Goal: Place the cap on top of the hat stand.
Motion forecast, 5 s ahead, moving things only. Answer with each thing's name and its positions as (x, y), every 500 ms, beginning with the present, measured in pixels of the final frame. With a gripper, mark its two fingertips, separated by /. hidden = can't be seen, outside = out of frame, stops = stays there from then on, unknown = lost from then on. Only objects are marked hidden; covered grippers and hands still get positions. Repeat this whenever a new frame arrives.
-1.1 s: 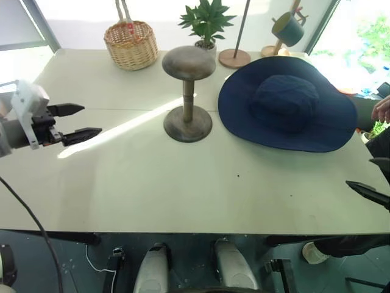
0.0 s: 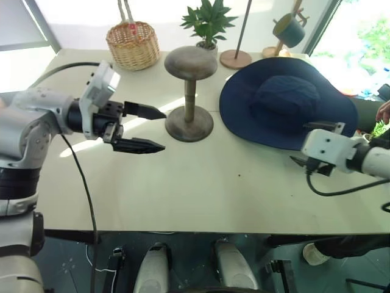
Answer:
navy blue wide-brimmed hat: (288, 104) (287, 103) (286, 102) (280, 89) (257, 41) (205, 35) (152, 45) (184, 75) (182, 87) (175, 87) (177, 88)
left gripper: (166, 117)/(165, 148) (170, 117)/(169, 147) (169, 115)/(169, 145) (161, 105)/(164, 134) (129, 81)/(140, 108) (99, 69)/(115, 95) (97, 64)/(113, 91) (87, 65)/(104, 91) (63, 76)/(81, 99) (65, 82)/(83, 105) (73, 88)/(89, 112)
right gripper: (303, 125)/(289, 157) (287, 126)/(275, 150) (279, 125)/(269, 140) (280, 108)/(277, 112) (257, 41)/(258, 44) (194, 33)/(196, 36) (196, 72)/(197, 76) (222, 90)/(222, 94) (215, 110)/(216, 117) (219, 97)/(219, 123) (254, 86)/(247, 121)

